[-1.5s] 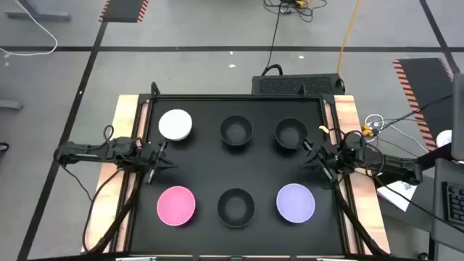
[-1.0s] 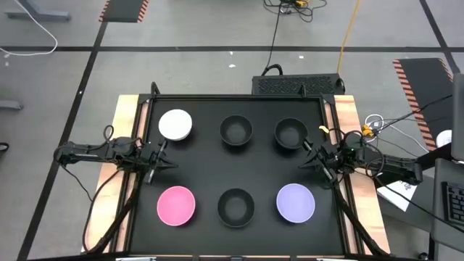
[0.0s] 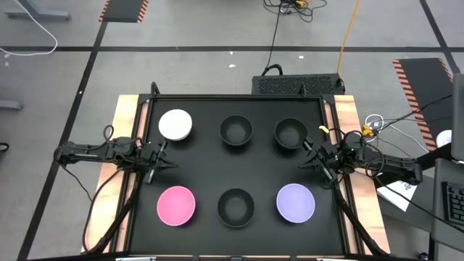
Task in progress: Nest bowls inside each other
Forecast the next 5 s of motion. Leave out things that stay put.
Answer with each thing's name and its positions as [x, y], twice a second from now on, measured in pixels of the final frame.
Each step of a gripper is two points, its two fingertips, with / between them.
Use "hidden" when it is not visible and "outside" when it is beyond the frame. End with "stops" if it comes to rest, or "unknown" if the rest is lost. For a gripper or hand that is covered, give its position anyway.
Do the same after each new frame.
left gripper: [178, 165]/[178, 167] [178, 165]/[178, 167] [178, 165]/[178, 167] [178, 165]/[178, 167] [178, 165]/[178, 167] [178, 165]/[178, 167] [178, 165]/[178, 166] [178, 163]/[177, 165] [170, 156]/[170, 158] [166, 147]/[166, 150] [167, 137]/[168, 143]
right gripper: [299, 166]/[300, 168] [299, 166]/[300, 168] [299, 166]/[300, 168] [299, 166]/[300, 168] [299, 166]/[300, 168] [299, 166]/[300, 168] [299, 166]/[300, 168] [302, 165]/[303, 167] [308, 158]/[309, 160] [308, 146]/[308, 150] [302, 134]/[303, 141]

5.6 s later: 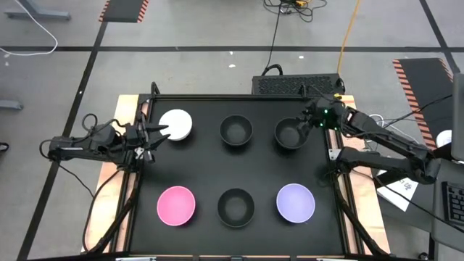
black bowl: [291, 133] [291, 133] [291, 133] [291, 133] [291, 133] [290, 134] [290, 136] [286, 136] [274, 145] [257, 164] [247, 183]
right gripper: [296, 119]/[297, 129] [300, 120]/[297, 129] [304, 122]/[298, 130] [306, 124]/[298, 132] [307, 126]/[298, 133] [304, 126]/[300, 130] [302, 127]/[299, 130] [298, 126]/[295, 129] [283, 133]/[281, 137] [261, 148]/[261, 151] [249, 165]/[249, 168]

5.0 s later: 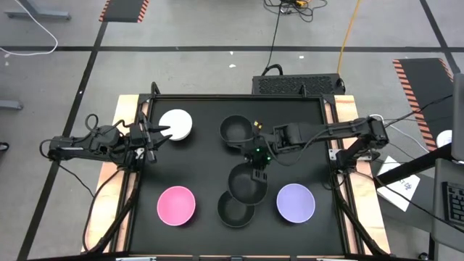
black bowl: [247, 183] [243, 192] [239, 197] [236, 204] [236, 202] [235, 204] [233, 206] [233, 206] [235, 206] [235, 205] [229, 208]
right gripper: [249, 165]/[249, 168] [243, 173]/[243, 177] [237, 178]/[238, 182] [234, 185]/[235, 188] [234, 183]/[235, 187] [233, 186]/[234, 189] [231, 187]/[232, 191] [232, 187]/[232, 191] [233, 187]/[234, 191] [233, 187]/[233, 191] [226, 190]/[227, 194]

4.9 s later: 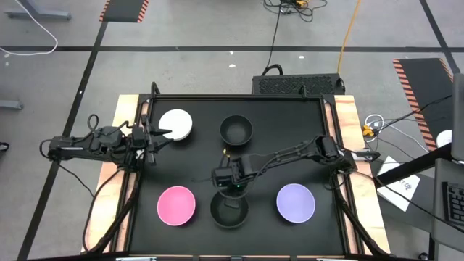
left gripper: [173, 131]/[174, 139] [173, 131]/[174, 139] [173, 131]/[174, 139] [173, 132]/[173, 141] [173, 136]/[174, 145] [178, 140]/[179, 150] [181, 141]/[180, 151] [181, 141]/[181, 151] [181, 133]/[182, 143] [181, 123]/[184, 130] [188, 123]/[191, 130]
right gripper: [226, 190]/[227, 194] [225, 188]/[227, 195] [224, 187]/[227, 197] [233, 172]/[233, 181] [258, 158]/[258, 165] [271, 152]/[270, 158] [278, 149]/[277, 155] stops

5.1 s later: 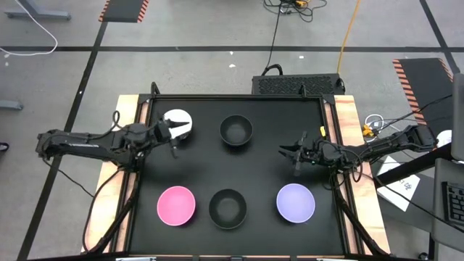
left gripper: [190, 123]/[192, 130] [201, 111]/[204, 125] [186, 104]/[192, 118] [172, 107]/[180, 117] [168, 111]/[176, 119] [165, 116]/[175, 123] [164, 118]/[174, 124] [164, 119]/[175, 124] [166, 119]/[174, 124] stops

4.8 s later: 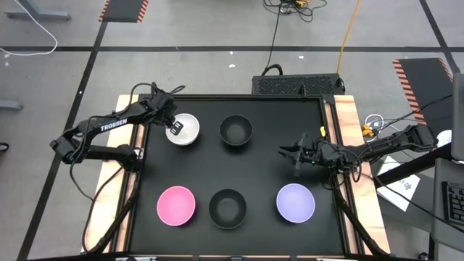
white bowl: [183, 129] [183, 128] [184, 128] [186, 135] [188, 145] [190, 156] [190, 166] [195, 177] [205, 190] [209, 198] [215, 200]
left gripper: [168, 120]/[171, 123] [169, 119]/[172, 122] [170, 119]/[173, 121] [173, 125]/[176, 127] [177, 133]/[180, 135] [181, 142]/[184, 144] [183, 150]/[184, 152] [190, 159]/[191, 162] [202, 171]/[203, 174] [208, 178]/[208, 181] [215, 180]/[215, 183]

